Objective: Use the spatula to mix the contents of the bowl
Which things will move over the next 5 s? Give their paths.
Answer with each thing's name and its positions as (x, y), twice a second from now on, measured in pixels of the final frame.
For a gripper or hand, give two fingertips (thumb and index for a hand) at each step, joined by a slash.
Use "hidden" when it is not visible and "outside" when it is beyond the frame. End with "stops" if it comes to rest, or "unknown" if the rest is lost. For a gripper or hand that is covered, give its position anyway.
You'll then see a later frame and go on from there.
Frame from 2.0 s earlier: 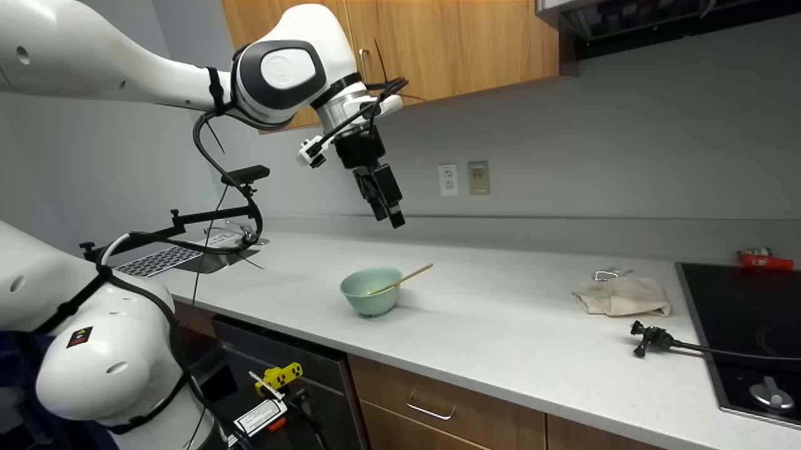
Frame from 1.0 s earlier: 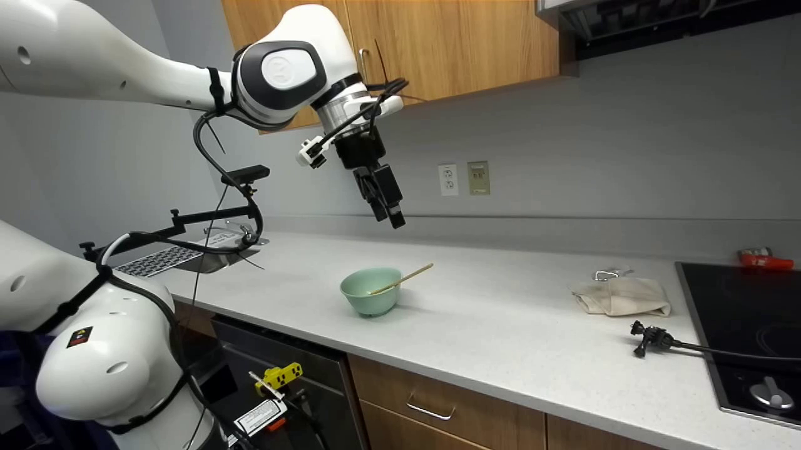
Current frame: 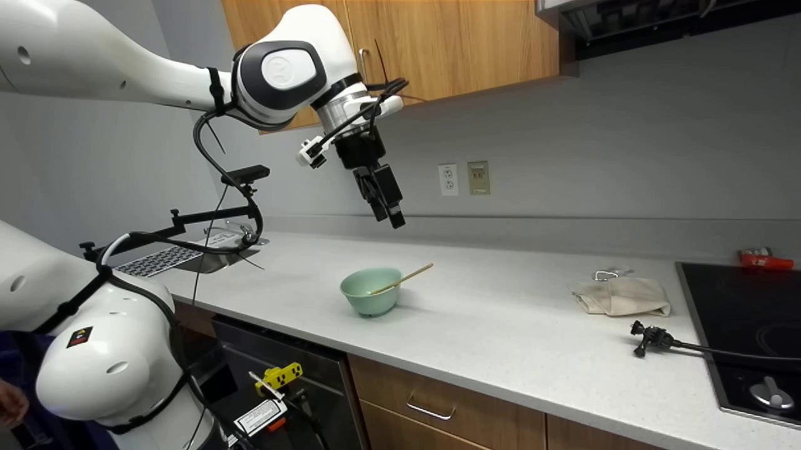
human hand: (10, 414)/(14, 425) (13, 409)/(18, 422) (15, 405)/(21, 419) (18, 401)/(25, 416) (20, 402)/(26, 416) (21, 402)/(27, 416) (14, 399)/(20, 413) (12, 398)/(18, 412) (3, 391)/(7, 403) (7, 386)/(13, 398) (4, 378)/(8, 391)
gripper: (400, 225)/(385, 220) (401, 226)/(385, 221) (400, 228)/(385, 222) (400, 228)/(385, 222) (370, 202)/(365, 199) (372, 202)/(368, 198) (378, 222)/(380, 213) (384, 231)/(389, 219) (392, 250)/(400, 237) (394, 255)/(403, 242) (406, 267)/(418, 255)

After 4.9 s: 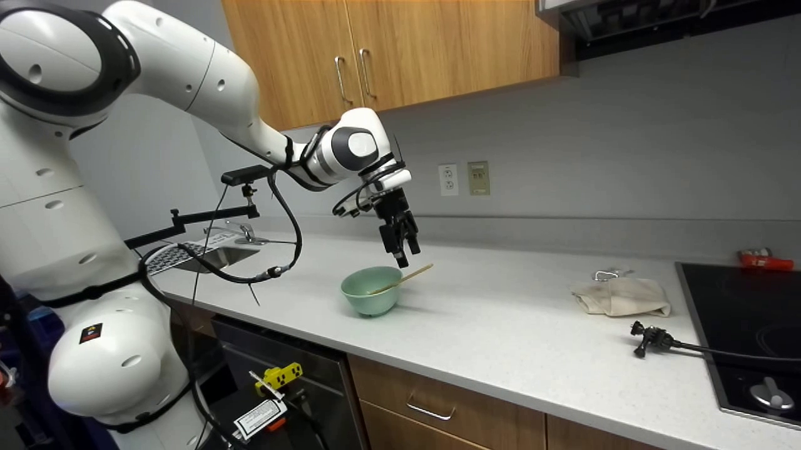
wooden spatula: (389, 285) (389, 285) (389, 285) (389, 285) (389, 285) (392, 284) (389, 268) (389, 253) (387, 249) (383, 253) (379, 258)
human hand: (4, 379)/(8, 391) (4, 377)/(8, 388) (4, 374)/(9, 385) (4, 372)/(10, 382) (6, 372)/(13, 382) (8, 376)/(12, 390) (7, 377)/(11, 391) (4, 374)/(8, 388) (2, 359)/(5, 374) (6, 348)/(5, 364) (10, 349)/(7, 364)
gripper: (406, 266)/(417, 253) (407, 270)/(419, 257) (410, 276)/(423, 263) (413, 279)/(426, 265) (412, 286)/(422, 275) (416, 284)/(419, 281) (413, 266)/(416, 264) (412, 236)/(414, 234) (411, 232)/(412, 229) (406, 237)/(407, 235) (403, 240)/(404, 238)

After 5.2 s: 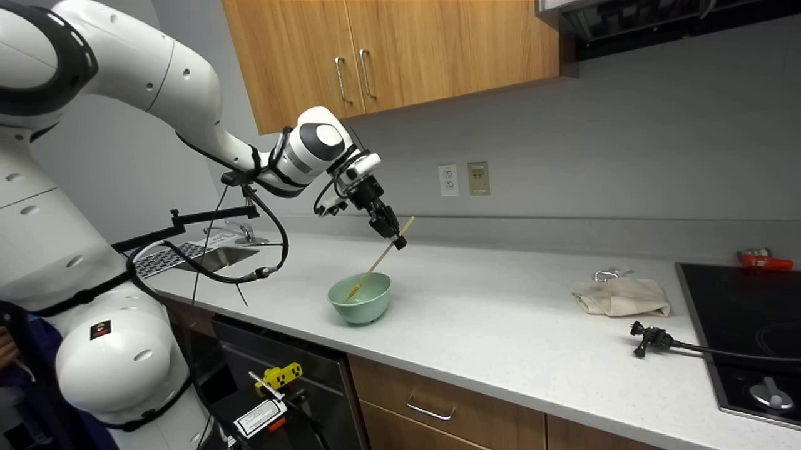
wooden spatula: (378, 261) (382, 282) (388, 270) (393, 260) (387, 265) (387, 265) (389, 258) (391, 247) (389, 248) (386, 257) (382, 274)
green bowl: (359, 297) (352, 300) (352, 300) (352, 300) (352, 300) (353, 300) (355, 298) (357, 296) (357, 296) (353, 297) (343, 300)
human hand: (10, 349)/(9, 364) (6, 340)/(8, 354) outside outside outside (7, 375)/(13, 386) (8, 379)/(15, 391) outside outside outside (5, 336)/(7, 349)
gripper: (403, 246)/(404, 244) (410, 272)/(410, 270) (416, 257)/(416, 255) (420, 242)/(420, 240) (412, 249)/(412, 247) (412, 247)/(411, 245) (412, 236)/(411, 234) (412, 219)/(411, 217) (408, 222)/(408, 219) (405, 237)/(404, 234) (403, 262)/(402, 259)

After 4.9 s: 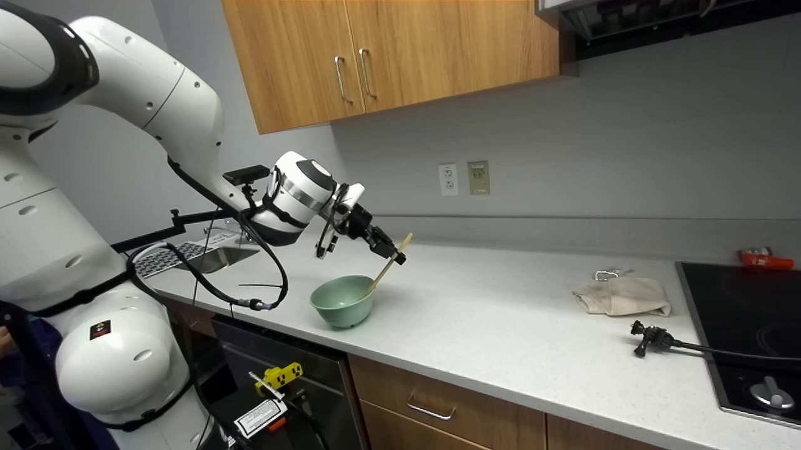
wooden spatula: (382, 274) (383, 270) (386, 262) (388, 262) (384, 266) (381, 263) (382, 261) (384, 262) (382, 265) (387, 258) (389, 259)
gripper: (403, 261)/(402, 258) (406, 255)/(405, 252) (410, 242)/(410, 240) (412, 240)/(411, 238) (405, 251)/(405, 249) (402, 246)/(402, 244) (406, 241)/(405, 238) (406, 245)/(405, 243) (405, 250)/(405, 248) (410, 238)/(410, 235) (408, 240)/(408, 238)

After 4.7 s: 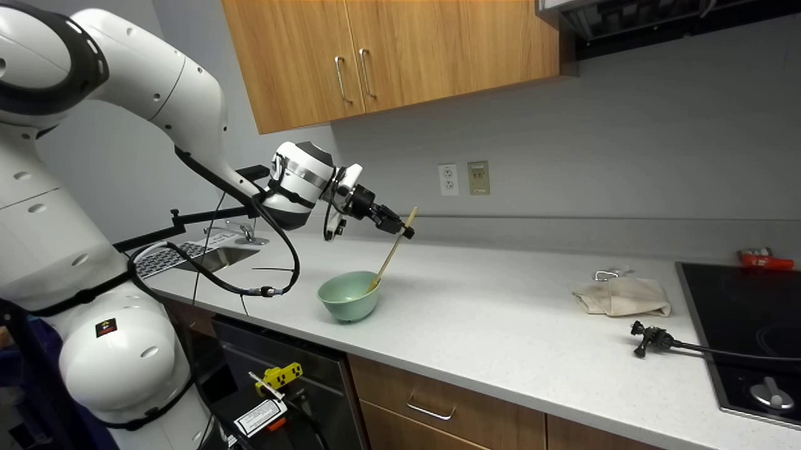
wooden spatula: (390, 254) (387, 263) (385, 263) (385, 264) (384, 268) (383, 267) (385, 264) (384, 267) (382, 272) stops
gripper: (412, 234)/(411, 232) (406, 247)/(406, 245) (407, 246)/(406, 244) (409, 244)/(408, 242) (408, 251)/(408, 249) (407, 253)/(407, 250) (411, 244)/(411, 242) (409, 253)/(409, 251) (407, 262)/(406, 255) (400, 264)/(398, 254) (390, 246)/(386, 240)

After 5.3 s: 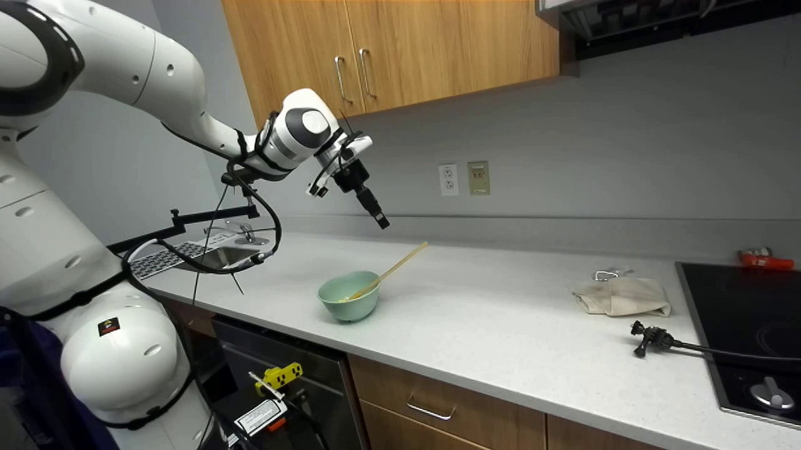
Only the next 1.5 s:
gripper: (387, 226)/(382, 220) (373, 211)/(371, 202) stops

